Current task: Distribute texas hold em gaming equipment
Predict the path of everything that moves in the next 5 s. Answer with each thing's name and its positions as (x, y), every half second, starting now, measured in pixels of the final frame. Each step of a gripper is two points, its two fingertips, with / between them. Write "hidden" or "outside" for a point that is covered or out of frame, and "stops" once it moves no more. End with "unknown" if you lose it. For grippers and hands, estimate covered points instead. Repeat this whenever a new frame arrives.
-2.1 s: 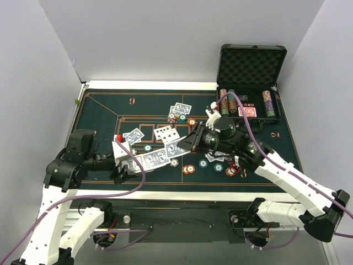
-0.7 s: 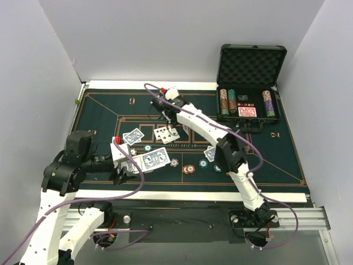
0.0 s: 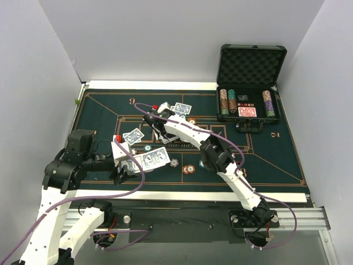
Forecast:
blue-backed court card: (181, 139) (181, 139) (181, 139) (181, 139) (181, 139) (181, 139) (179, 139) (174, 138) stops
spade number card: (169, 136) (165, 137) (163, 137) stops
right gripper: (164, 138)/(169, 136) (163, 141)/(168, 139) (164, 143)/(169, 141) (169, 142)/(174, 140) (189, 135)/(193, 134) (188, 137)/(191, 138) (184, 135)/(187, 137) (179, 133)/(183, 136) (178, 120)/(190, 126) (160, 149)/(168, 149) (159, 151)/(165, 152)

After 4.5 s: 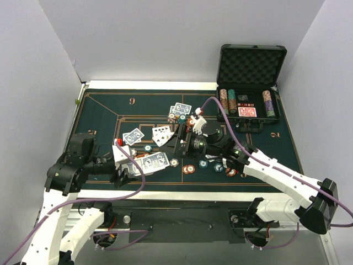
blue-backed playing card: (156, 162) (156, 160) (157, 159) (162, 156) (169, 155) (175, 152) (179, 144) (182, 140) (182, 143) (181, 145) (180, 145)
right gripper: (160, 149)/(168, 149) (159, 151)/(165, 152) (158, 153)/(163, 155) (166, 152)/(168, 154) (173, 150)/(174, 152) (179, 147)/(181, 149) (184, 140)/(186, 141) (187, 136)/(189, 137) (187, 139)/(189, 140) stops

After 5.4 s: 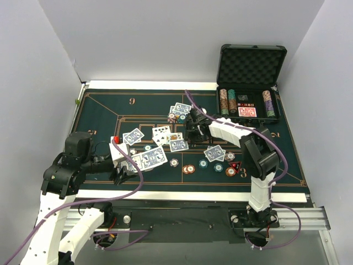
blue-backed playing card: (153, 157) (153, 157) (153, 158) (153, 158) (157, 156) (163, 153) (174, 146) (182, 142) (182, 147) (185, 147) (186, 148)
deck of blue-backed cards: (143, 161) (143, 161) (143, 161) (143, 161) (143, 161) (144, 161) (144, 161) (145, 161) (145, 161) (150, 166) (152, 169)
left gripper: (137, 175)/(132, 157) (136, 175)/(131, 158) (136, 176)/(131, 158) (137, 175)/(132, 158) (137, 175)/(132, 157) (137, 175)/(132, 157) (137, 175)/(132, 157) (137, 175)/(132, 157) (137, 175)/(132, 157) (140, 179)/(138, 161) (143, 181)/(142, 163)
right gripper: (186, 139)/(191, 142) (173, 139)/(178, 142) (159, 146)/(164, 148) (150, 157)/(155, 158) (156, 155)/(158, 156) (164, 151)/(165, 152) (178, 142)/(180, 143) (188, 136)/(190, 138) (187, 142)/(188, 143) (191, 143)/(193, 145) (189, 144)/(194, 146)

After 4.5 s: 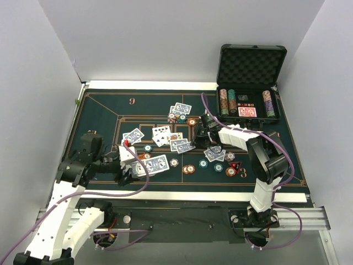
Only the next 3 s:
deck of blue-backed cards: (150, 166) (152, 169) (154, 172) (156, 176) (157, 182) stops
left gripper: (141, 179)/(138, 161) (143, 181)/(142, 163) (146, 182)/(145, 166) (148, 185)/(148, 168) (145, 185)/(145, 169) (137, 163)/(137, 150) (125, 155)/(129, 139)
right gripper: (191, 144)/(194, 145) (189, 144)/(194, 146) (187, 144)/(195, 148) (186, 144)/(196, 149) (189, 145)/(200, 150) (194, 148)/(208, 152) (206, 156)/(221, 160)

